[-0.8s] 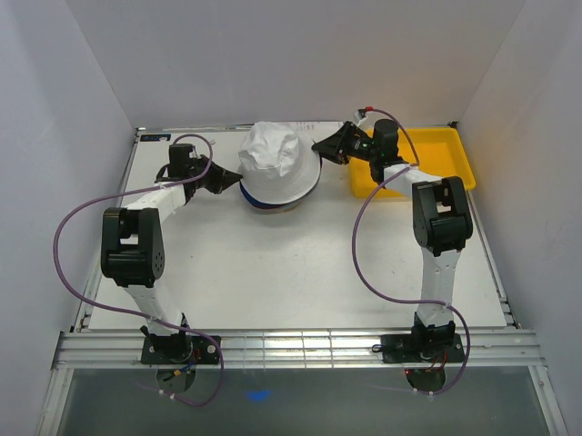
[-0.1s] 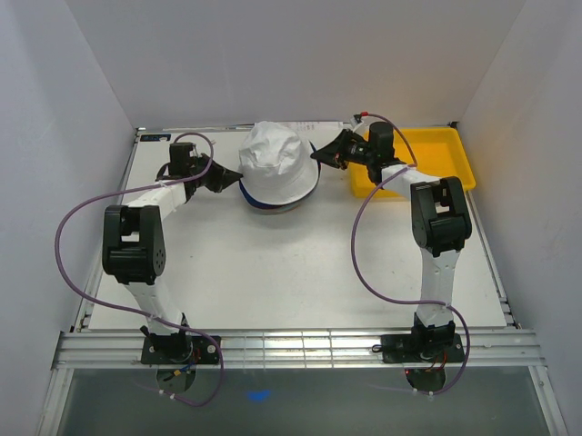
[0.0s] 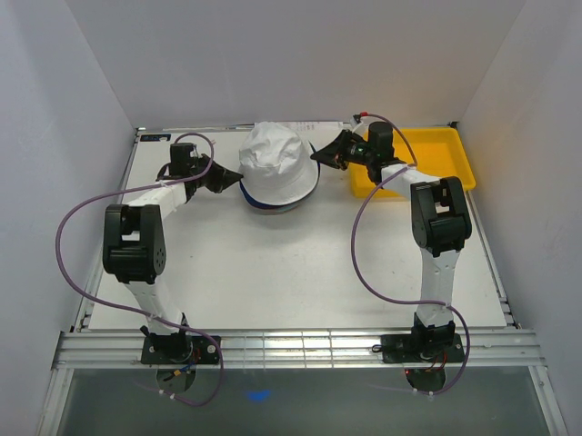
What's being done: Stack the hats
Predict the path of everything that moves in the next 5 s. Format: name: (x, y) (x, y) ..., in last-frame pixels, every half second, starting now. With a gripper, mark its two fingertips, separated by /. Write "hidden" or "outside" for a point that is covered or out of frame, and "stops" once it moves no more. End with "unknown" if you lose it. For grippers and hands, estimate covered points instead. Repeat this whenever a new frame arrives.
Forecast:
robot's left gripper: (240, 176)/(240, 176) (242, 179)/(242, 179) (241, 179)/(241, 179) (241, 182)/(241, 182) (240, 187)/(240, 187) (234, 180)/(234, 180) (231, 171)/(231, 171) (230, 162)/(230, 162) (233, 164)/(233, 164) (230, 168)/(234, 163) (225, 163)/(231, 153)
robot's right gripper: (312, 157)/(312, 157) (313, 159)/(313, 159) (314, 159)/(314, 159) (316, 161)/(316, 161) (326, 183)/(326, 183) (322, 170)/(324, 172) (320, 149)/(329, 155) (302, 150)/(315, 157) (295, 152)/(308, 158) (294, 147)/(308, 154) (297, 140)/(310, 147)

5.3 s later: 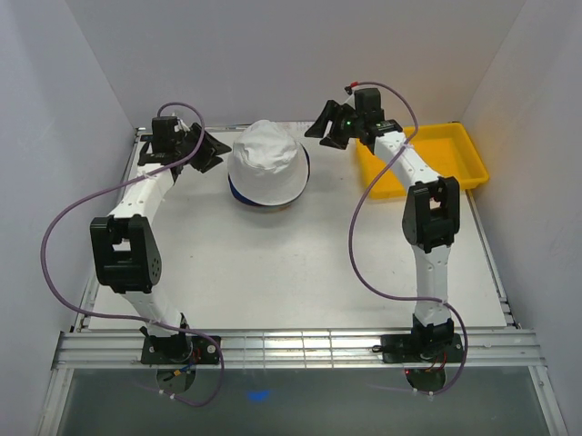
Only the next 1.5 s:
robot's left gripper: (222, 158)/(229, 148) (219, 139)/(228, 130) (219, 142)/(229, 136) (220, 153)/(230, 148)
robot's right gripper: (306, 134)/(320, 142) (334, 118)/(351, 124) (350, 153)/(371, 157) (353, 159)/(377, 164)

